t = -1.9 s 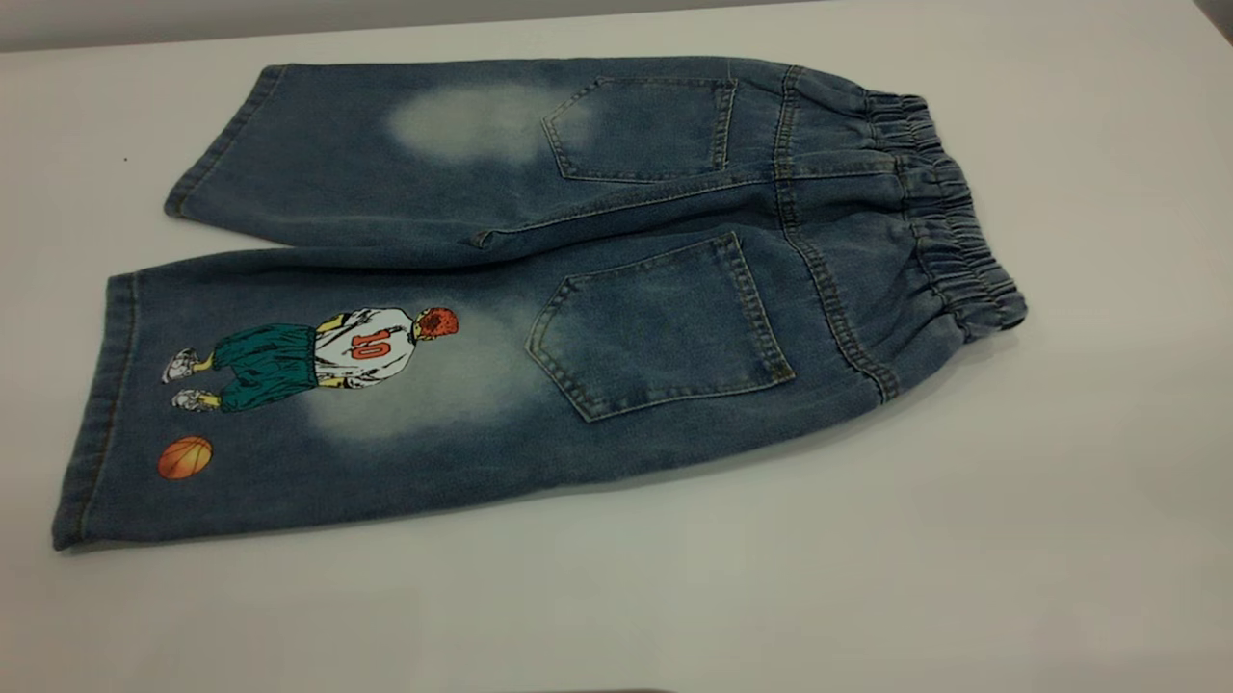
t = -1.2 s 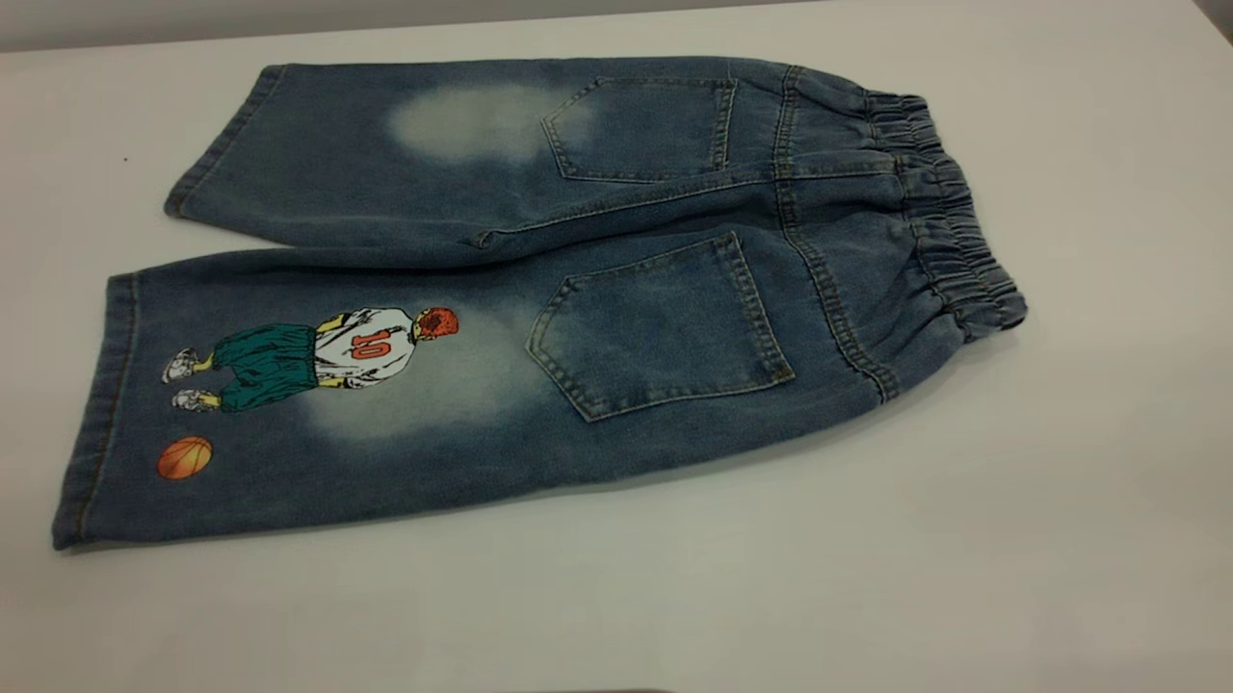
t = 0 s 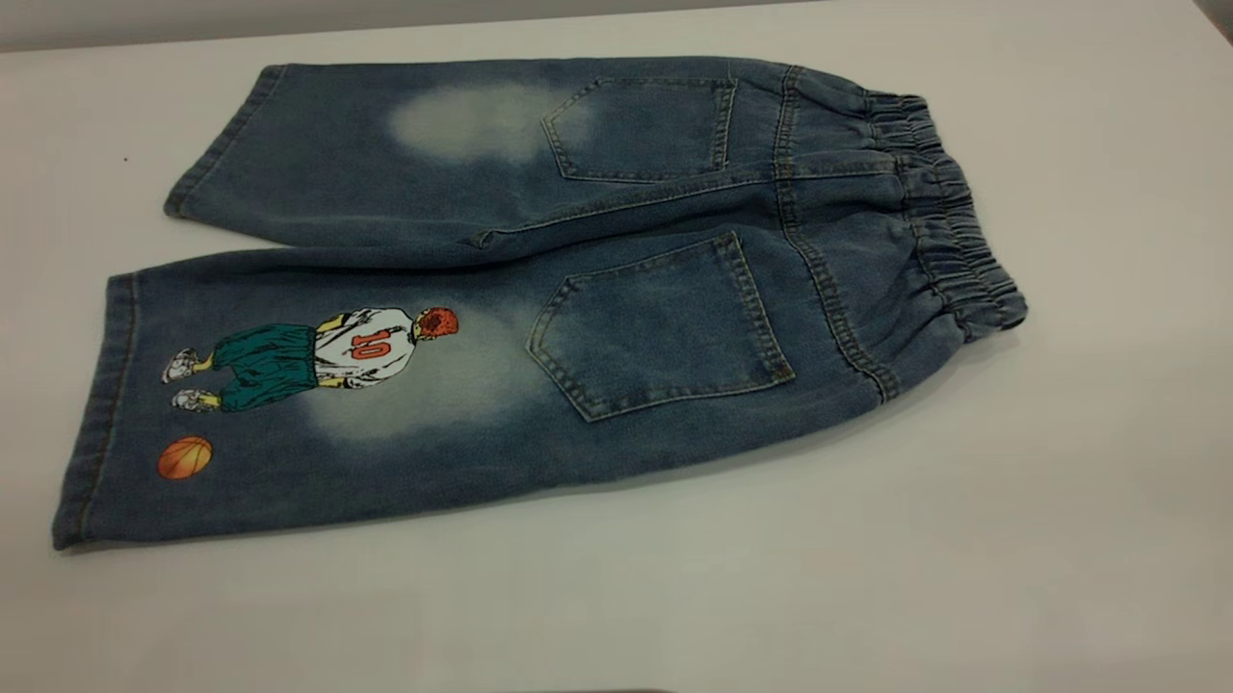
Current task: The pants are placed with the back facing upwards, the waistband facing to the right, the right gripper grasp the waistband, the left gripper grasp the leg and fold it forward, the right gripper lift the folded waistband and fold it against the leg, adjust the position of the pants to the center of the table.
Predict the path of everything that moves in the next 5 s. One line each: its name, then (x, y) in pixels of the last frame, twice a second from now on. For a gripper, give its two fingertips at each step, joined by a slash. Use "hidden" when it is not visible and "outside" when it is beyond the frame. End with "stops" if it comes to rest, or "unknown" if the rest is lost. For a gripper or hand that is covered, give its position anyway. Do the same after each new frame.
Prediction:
left gripper: outside outside outside (58, 75)/(0, 144) (66, 79)/(0, 150) (73, 82)/(0, 154) (75, 101)/(0, 174) outside outside outside (83, 502)/(54, 506)
right gripper: outside outside outside (1019, 169)/(1127, 246) (980, 226)/(1078, 300) (939, 273)/(1025, 343) (947, 291)/(978, 326) (956, 297)/(965, 316) (956, 296)/(965, 316) (956, 296)/(965, 316) (954, 283)/(963, 302)

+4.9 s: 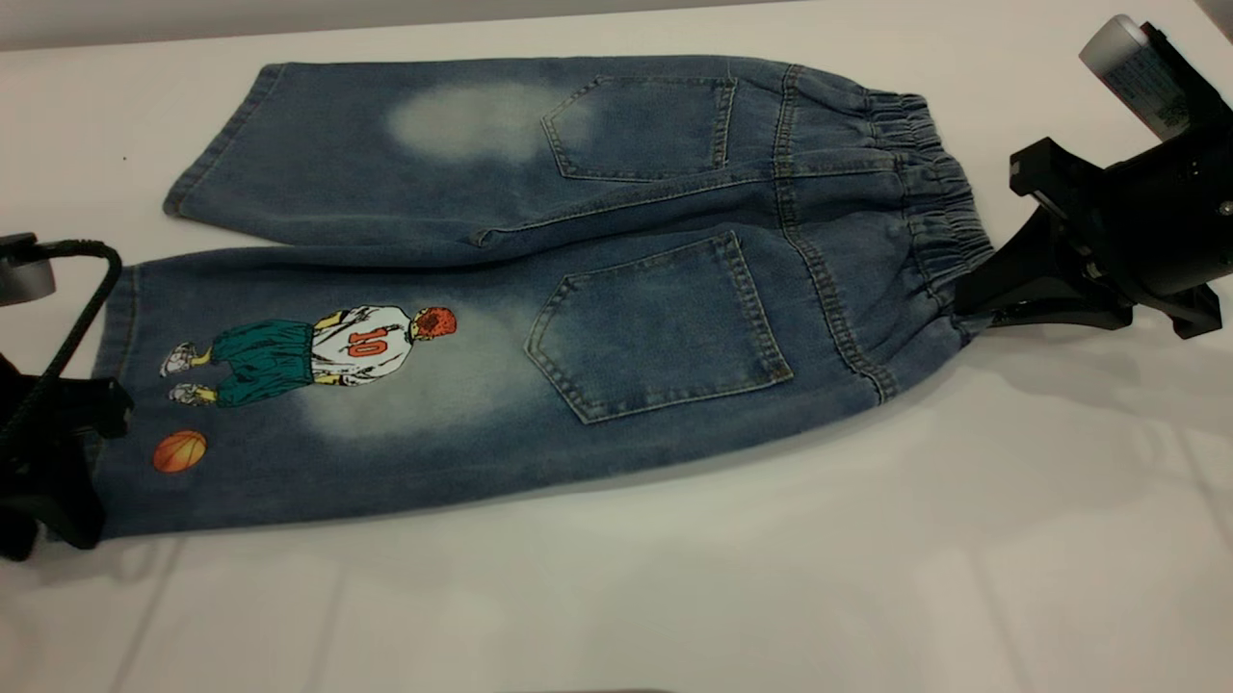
blue denim pants: (526, 291) (532, 244) (515, 175) (523, 141) (536, 121) (549, 117) (567, 117) (574, 119) (574, 119) (557, 120) (531, 124)
left gripper: (91, 535)/(58, 537) (44, 330)/(32, 342) (34, 140)/(29, 155) (130, 66)/(126, 83) (203, 32)/(198, 47) (259, 53)/(254, 67) (275, 37)/(264, 65) (315, 47)/(302, 64) (386, 60)/(375, 66) (443, 88)/(430, 95) (474, 131)/(459, 139)
right gripper: (956, 296)/(965, 316) (944, 214)/(953, 231) (947, 71)/(956, 81) (940, 4)/(948, 14) (914, 1)/(922, 13) (908, 8)/(916, 21) outside (904, 37)/(988, 73) (892, 54)/(975, 81) (856, 88)/(935, 103) (815, 116)/(892, 127)

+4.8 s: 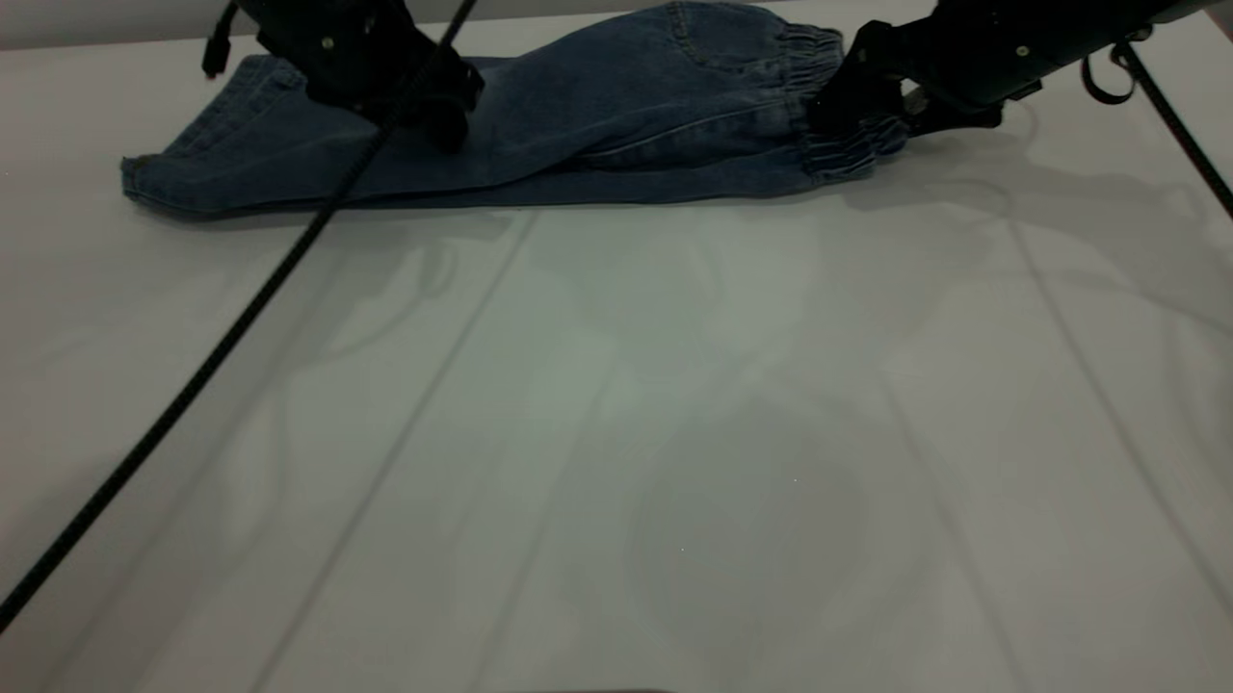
blue denim pants: (528, 121) (536, 127) (544, 134) (547, 140) (526, 146) (505, 152) (517, 164) (537, 179) (512, 187) stops
left gripper: (462, 141)/(447, 148) (493, 118)/(478, 125) (523, 95)/(509, 101) (537, 87)/(523, 93) (484, 137)/(470, 142) (431, 186)/(418, 192) (362, 144)/(349, 151) (256, 37)/(245, 42) outside outside (487, 114)/(467, 119)
right gripper: (815, 116)/(892, 127) outside outside outside outside outside outside outside (385, 0)/(439, 12) (426, 0)/(528, 17) outside

